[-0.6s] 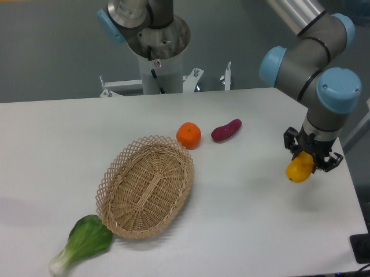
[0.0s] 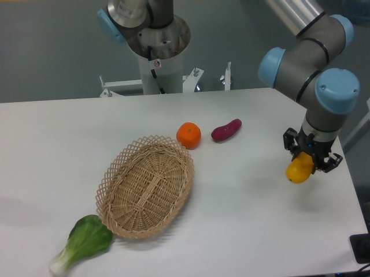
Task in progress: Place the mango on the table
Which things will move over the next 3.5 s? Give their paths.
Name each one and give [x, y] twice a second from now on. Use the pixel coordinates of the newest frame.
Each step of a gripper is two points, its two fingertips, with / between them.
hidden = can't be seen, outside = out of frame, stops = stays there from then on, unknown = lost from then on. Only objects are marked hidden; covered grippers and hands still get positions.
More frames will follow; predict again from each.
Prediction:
yellow mango: [302, 166] [293, 175] [284, 184] [255, 168] [239, 156] stops
gripper: [311, 169]/[297, 161] [311, 171]/[297, 163] [294, 184]/[280, 177] [259, 168]/[247, 161] [244, 154]/[231, 145] [251, 157]/[228, 139] [275, 166]/[249, 148] [305, 180]/[276, 161]

